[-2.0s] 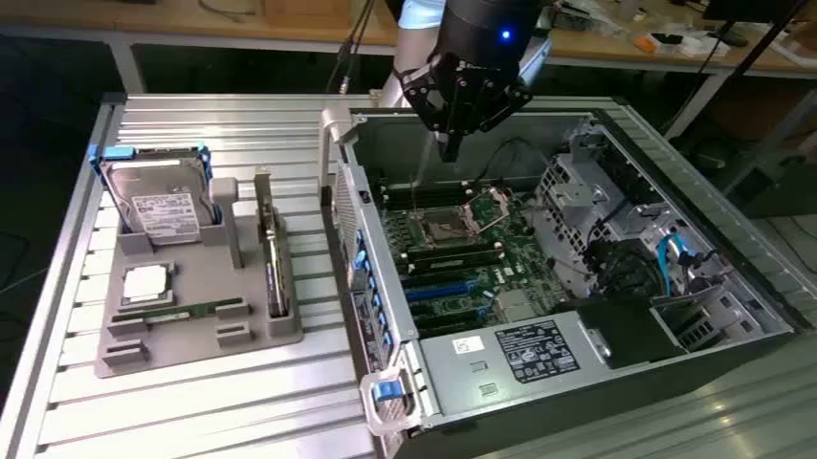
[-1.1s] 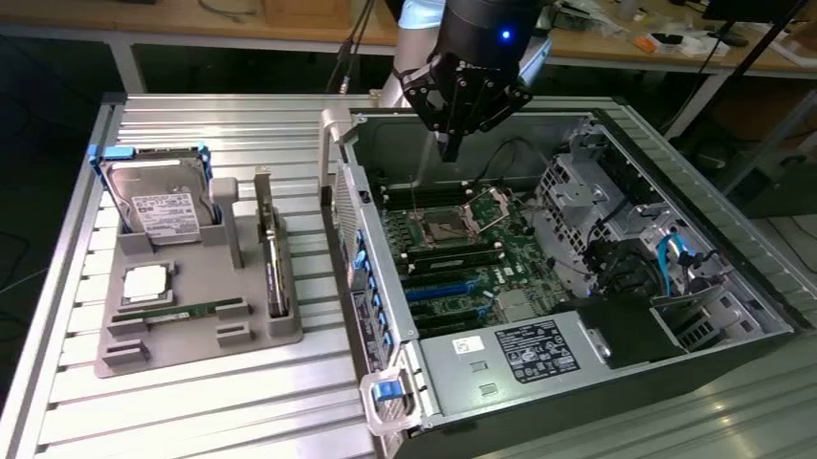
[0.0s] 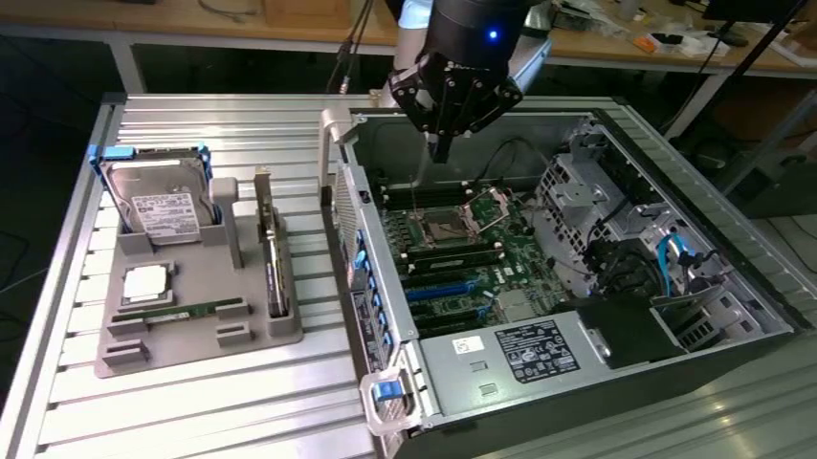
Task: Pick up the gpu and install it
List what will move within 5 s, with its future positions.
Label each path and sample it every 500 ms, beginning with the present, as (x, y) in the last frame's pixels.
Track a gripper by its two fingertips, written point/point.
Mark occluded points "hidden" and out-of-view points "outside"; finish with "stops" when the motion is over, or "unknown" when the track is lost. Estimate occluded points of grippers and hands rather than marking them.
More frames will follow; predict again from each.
gripper: (439, 151)/(438, 151) (429, 152)/(429, 152) (419, 153)/(418, 153) (407, 154)/(407, 154) (396, 155)/(395, 155) (383, 156)/(382, 156) (368, 158)/(368, 158) (353, 159)/(352, 159) (336, 161)/(335, 161) (319, 162)/(318, 163) (302, 164)/(301, 164)

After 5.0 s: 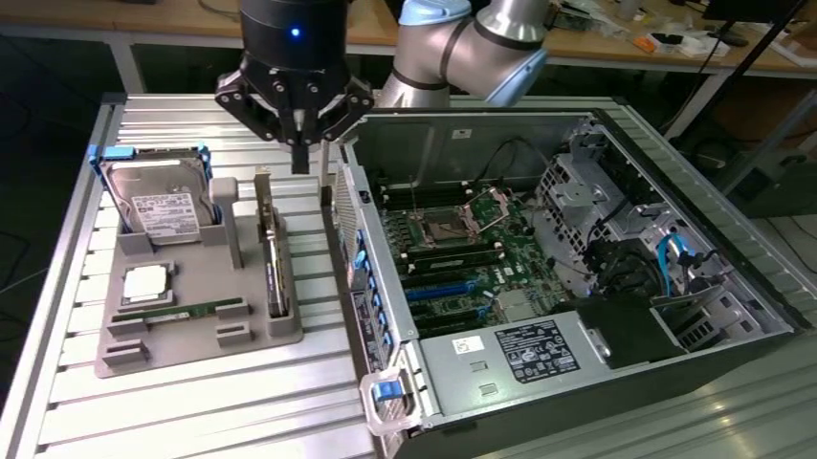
gripper: (302, 164)/(301, 164) (285, 166)/(284, 166) (269, 167)/(269, 167) (262, 168)/(262, 168) (260, 168)/(259, 168) (260, 168)/(259, 168) (270, 168)/(250, 169) (284, 166)/(234, 167) (286, 165)/(231, 167) (287, 168)/(232, 170) (287, 172)/(233, 173)

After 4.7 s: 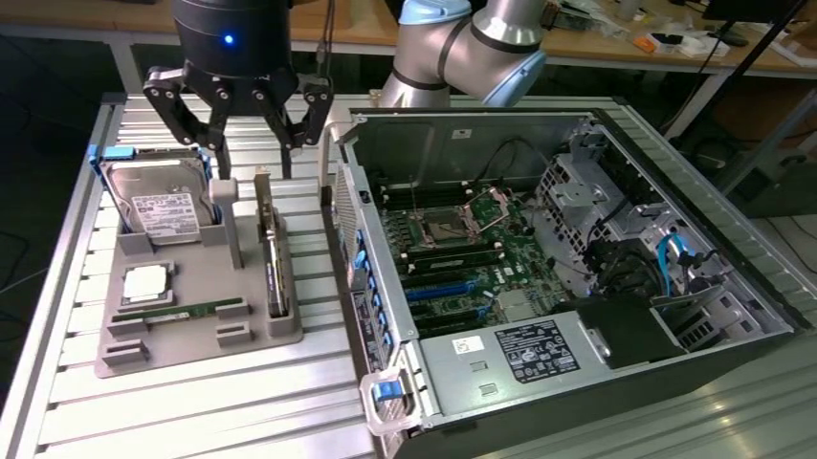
gripper: (287, 170)/(233, 171) (287, 173)/(233, 175) (287, 178)/(234, 179) (288, 185)/(236, 186) (288, 191)/(237, 193) (289, 197)/(238, 199) (289, 203)/(240, 205) (290, 209)/(241, 211) (290, 214)/(242, 217) (291, 220)/(243, 222) (291, 225)/(244, 227)

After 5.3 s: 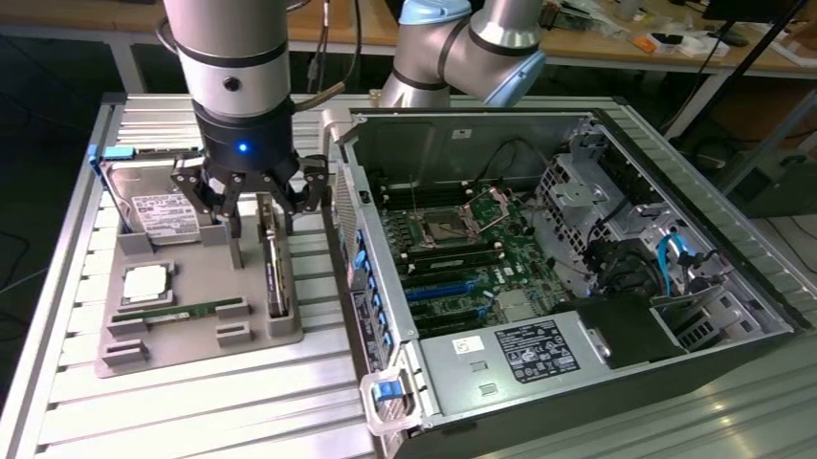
gripper: (291, 227)/(245, 230) (292, 233)/(246, 235) (292, 239)/(248, 241) (293, 244)/(249, 246) (293, 248)/(249, 250) (293, 252)/(250, 254) (293, 252)/(250, 254) (293, 252)/(250, 254) (287, 253)/(258, 254) (280, 254)/(264, 255) (280, 254)/(264, 255)

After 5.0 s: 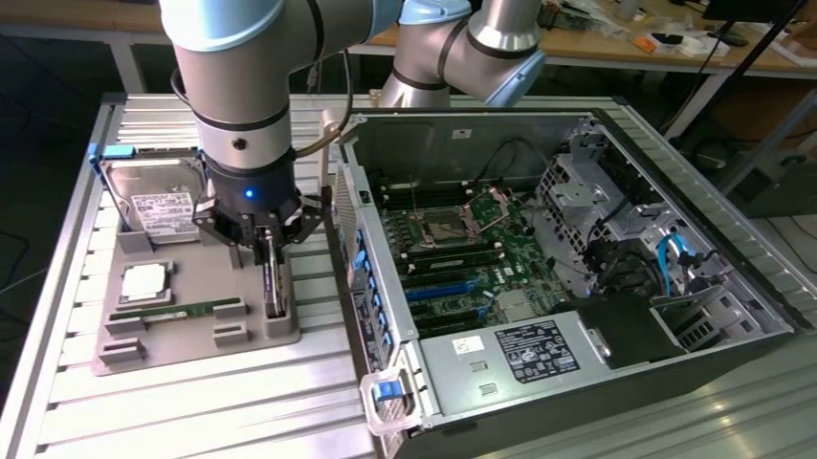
gripper: (280, 254)/(264, 255) (280, 254)/(264, 254) (280, 252)/(264, 253) (280, 252)/(264, 252) (280, 250)/(264, 251) (280, 247)/(263, 248) (279, 245)/(263, 246) (279, 242)/(262, 243) (279, 240)/(262, 241) stops

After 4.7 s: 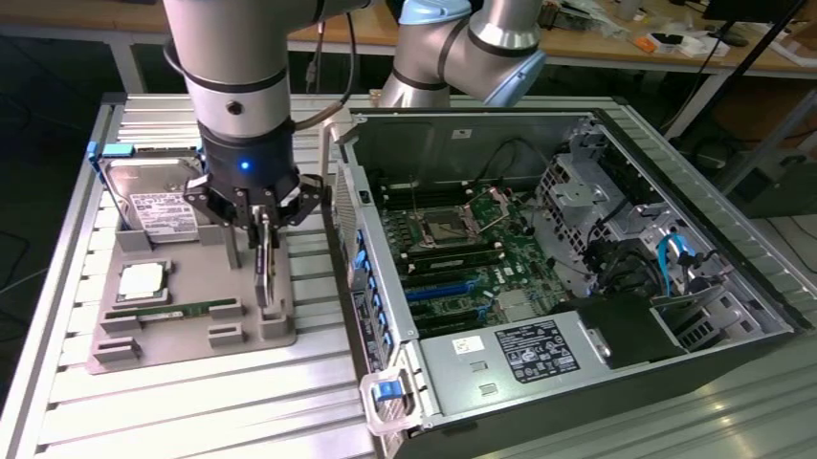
graphics card: (263, 244) (263, 242) (262, 240) (262, 239) (262, 237) (262, 237) (262, 236) (262, 235) (261, 232) stops
gripper: (278, 236)/(261, 237) (278, 233)/(261, 234) (278, 231)/(261, 232) (277, 229)/(260, 230) (277, 229)/(260, 230) (277, 229)/(261, 230) (276, 229)/(261, 229) (276, 227)/(261, 228) (276, 226)/(260, 226) (275, 221)/(259, 222) (275, 217)/(259, 218)

